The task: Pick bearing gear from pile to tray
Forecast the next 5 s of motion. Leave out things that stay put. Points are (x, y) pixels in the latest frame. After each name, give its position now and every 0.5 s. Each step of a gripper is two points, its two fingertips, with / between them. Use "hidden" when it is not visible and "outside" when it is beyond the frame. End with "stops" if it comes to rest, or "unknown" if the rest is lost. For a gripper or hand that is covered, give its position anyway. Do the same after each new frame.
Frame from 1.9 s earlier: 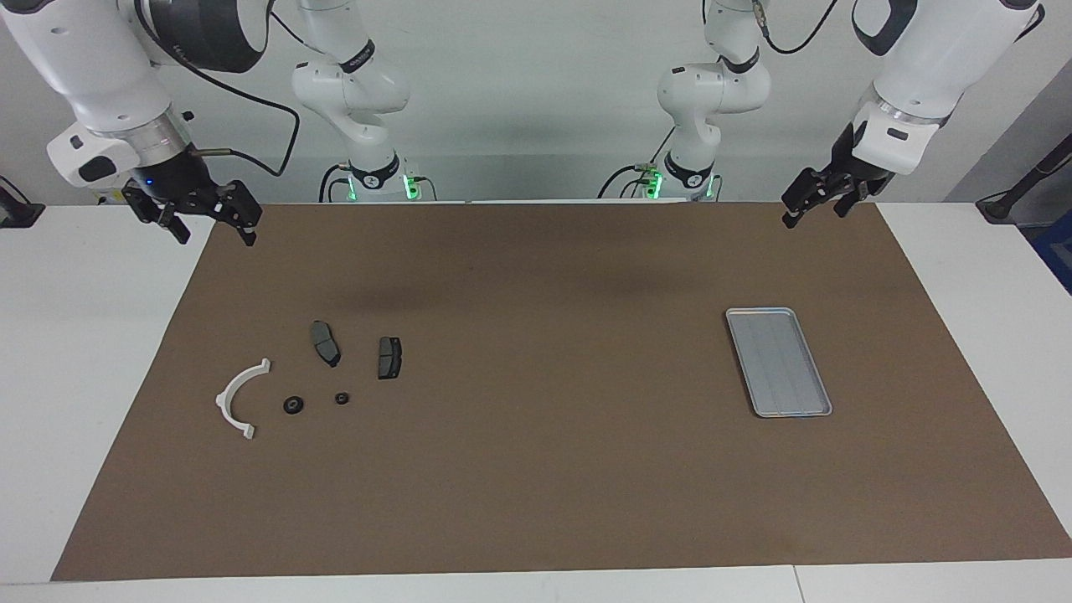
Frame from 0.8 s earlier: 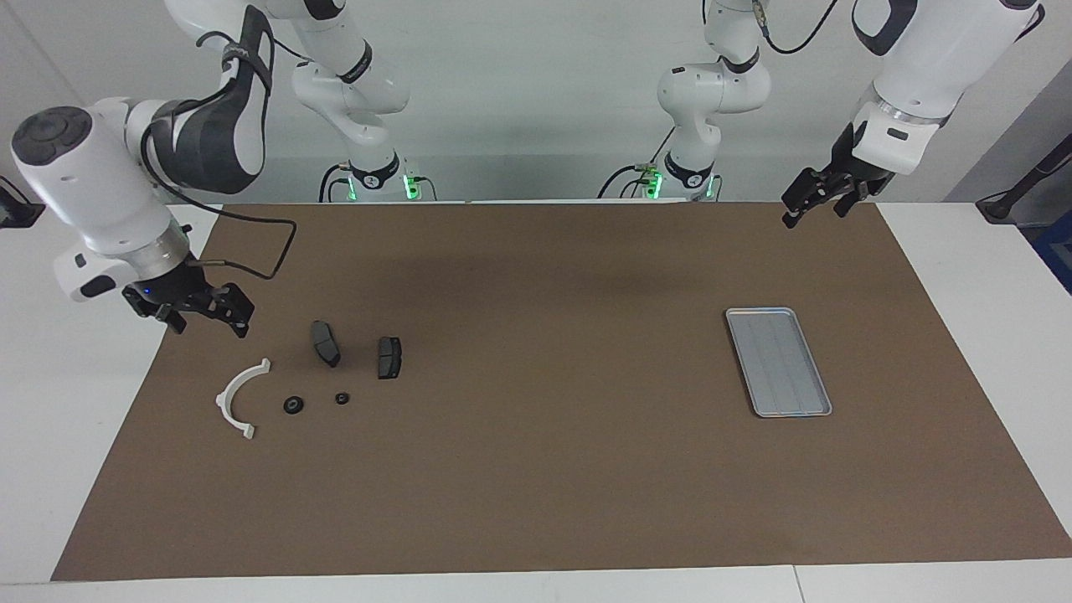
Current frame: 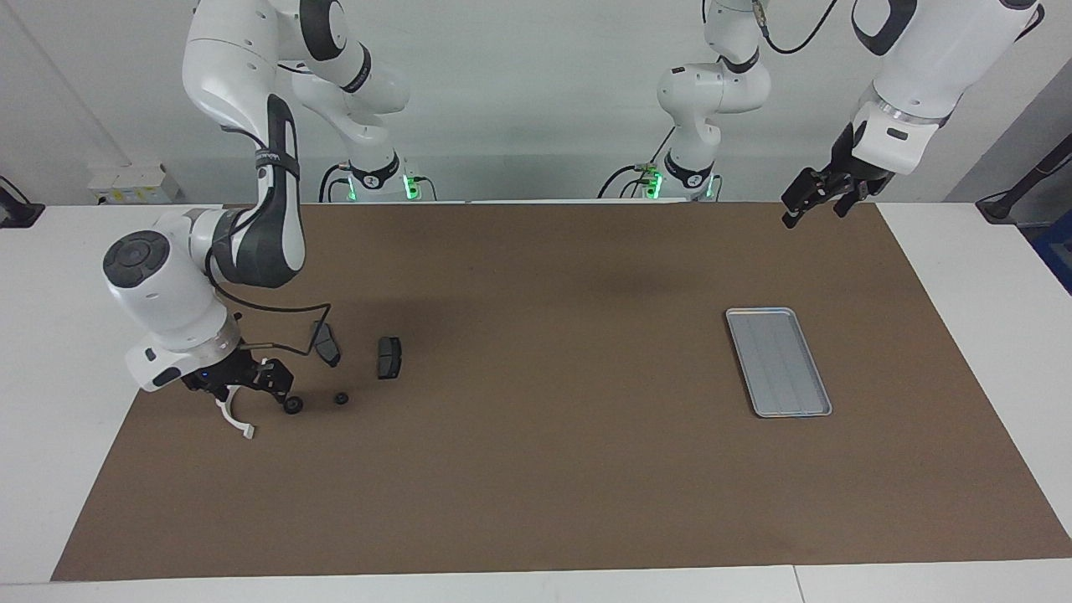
larger black bearing gear: (293, 405) (293, 405) (293, 405) (293, 405) (293, 405) (293, 405) (294, 405) (299, 401) (388, 366) (500, 332) (546, 326)
robot's right gripper: (227, 397)/(280, 399) (243, 396)/(293, 397) (251, 400)/(301, 401) (265, 406)/(315, 405) (271, 405)/(316, 404) (276, 403)/(317, 403) (290, 406)/(308, 406) (283, 408)/(302, 408) (371, 366)/(392, 366) (512, 318)/(531, 319) (538, 330)/(556, 331)

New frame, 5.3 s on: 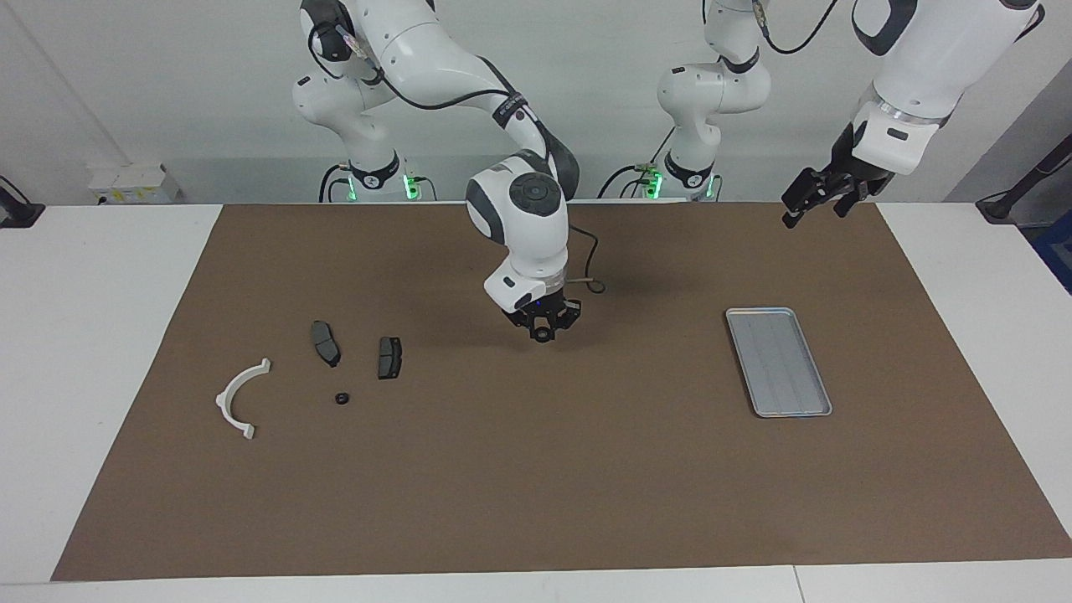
robot's left gripper: (792, 222)/(839, 212) (792, 222)/(840, 212) (791, 222)/(839, 212) (780, 229)/(825, 217) (712, 255)/(754, 239) (607, 299)/(646, 280) (546, 340)/(581, 318) (540, 350)/(573, 327) (528, 350)/(561, 326) (525, 364)/(556, 338) (528, 364)/(556, 341)
robot's right gripper: (534, 336)/(552, 337) (533, 340)/(549, 341) (536, 340)/(552, 341) (524, 341)/(558, 343) (431, 361)/(477, 362) (330, 391)/(379, 388) (319, 394)/(361, 391) (321, 390)/(361, 387) (315, 394)/(354, 391) (318, 399)/(357, 395) (323, 401)/(363, 397)

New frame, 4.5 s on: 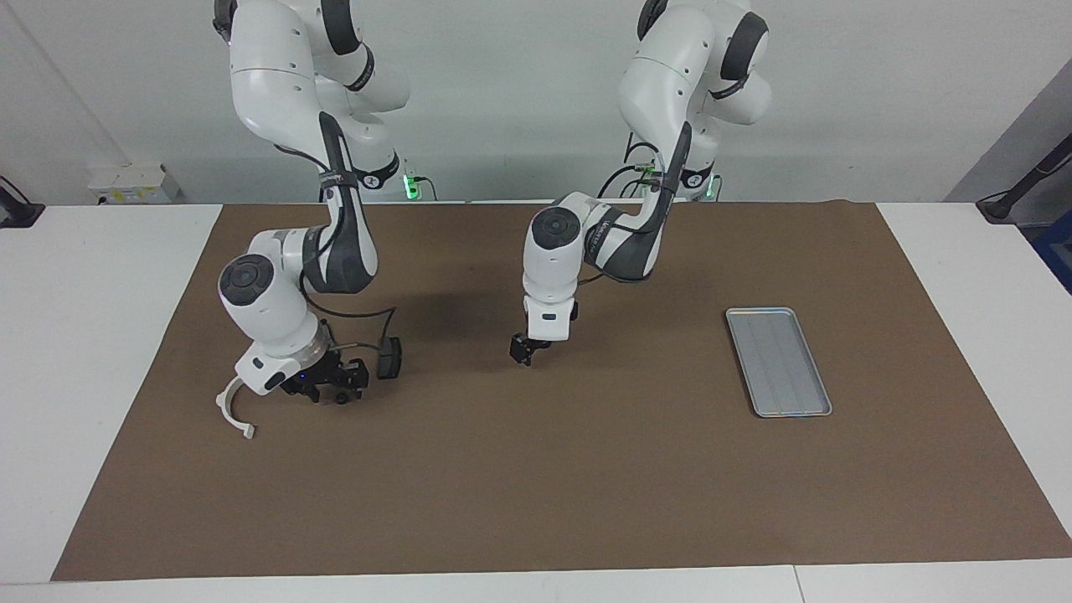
larger black bearing gear: (543, 340) (543, 340) (543, 340) (543, 340) (539, 346) (575, 348) (677, 343) (748, 341) (762, 341) stops
smaller black bearing gear: (342, 399) (342, 399) (342, 399) (342, 402) (336, 401) (344, 397) (428, 364) (522, 326) (557, 320) (546, 338) (546, 342)
robot's left gripper: (525, 364)/(556, 338) (528, 364)/(556, 340) (529, 361)/(554, 340) (530, 359)/(553, 340) (536, 352)/(549, 341) (580, 358)/(591, 347) (676, 350)/(689, 341) (774, 348)/(788, 342) (759, 347)/(772, 341) (754, 346)/(767, 340) (758, 350)/(777, 342)
robot's right gripper: (318, 399)/(358, 395) (323, 401)/(363, 397) (330, 405)/(360, 402) (338, 406)/(350, 405) (331, 406)/(343, 404) (329, 403)/(342, 402) (425, 369)/(437, 369) (528, 320)/(539, 322) (554, 327)/(565, 329) (541, 341)/(552, 343) (540, 352)/(551, 353)

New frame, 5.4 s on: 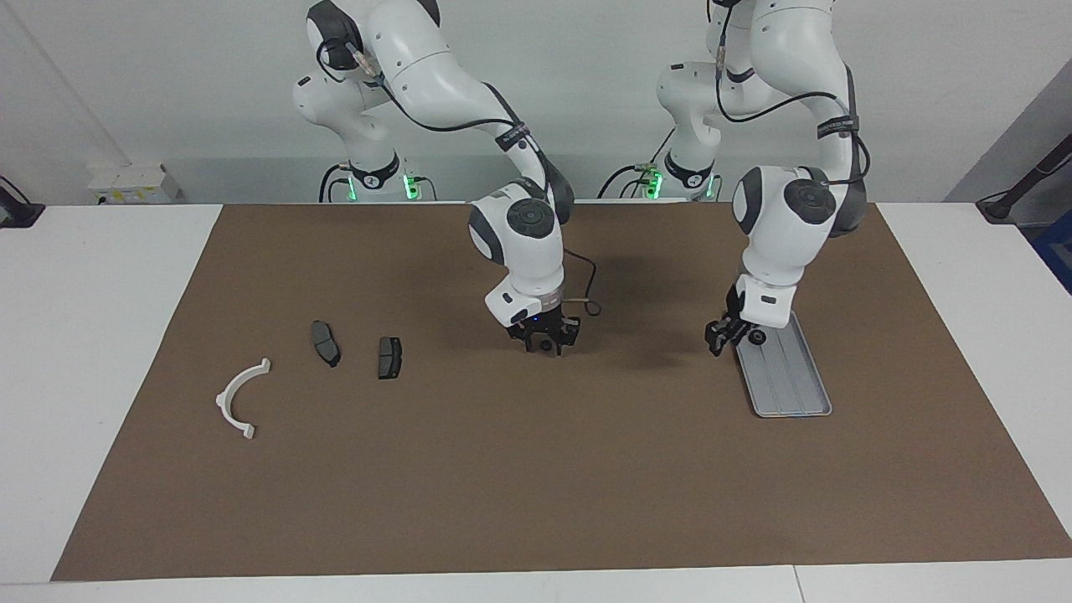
smaller black bearing gear: (546, 345) (546, 345) (546, 345) (546, 345) (546, 345) (546, 345) (557, 346) (613, 348) (754, 348) (772, 356) (761, 359)
robot's left gripper: (714, 354)/(733, 344) (644, 347)/(662, 336) (557, 351)/(572, 342) (541, 347)/(557, 338) (536, 352)/(559, 339) (540, 352)/(557, 341) (544, 350)/(553, 344) (623, 353)/(632, 346) (751, 352)/(760, 347) (770, 363)/(779, 359) (758, 366)/(767, 362)
robot's right gripper: (531, 349)/(558, 353) (421, 343)/(476, 346) (280, 289)/(343, 283) (238, 266)/(301, 262) (217, 249)/(277, 248) (215, 243)/(275, 242) (213, 240)/(272, 239) stops

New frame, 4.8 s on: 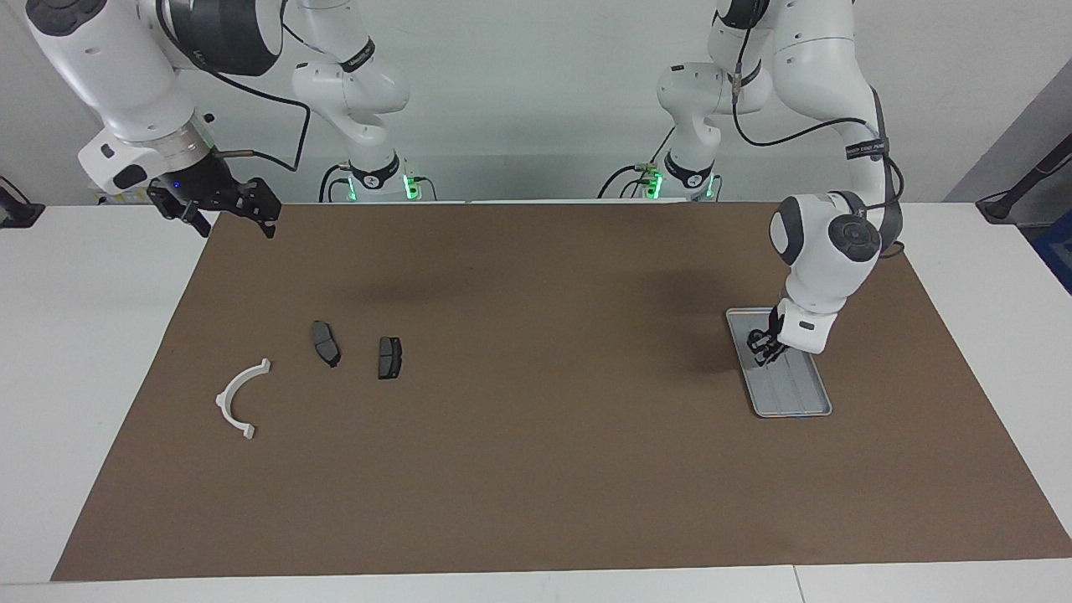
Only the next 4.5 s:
robot's left gripper: (762, 364)/(771, 360) (756, 366)/(765, 362) (752, 368)/(771, 360) (780, 351)/(818, 333) (794, 278)/(836, 260) (794, 255)/(836, 237) (785, 265)/(827, 248) (784, 265)/(825, 249) (784, 263)/(826, 248) (799, 251)/(842, 236)

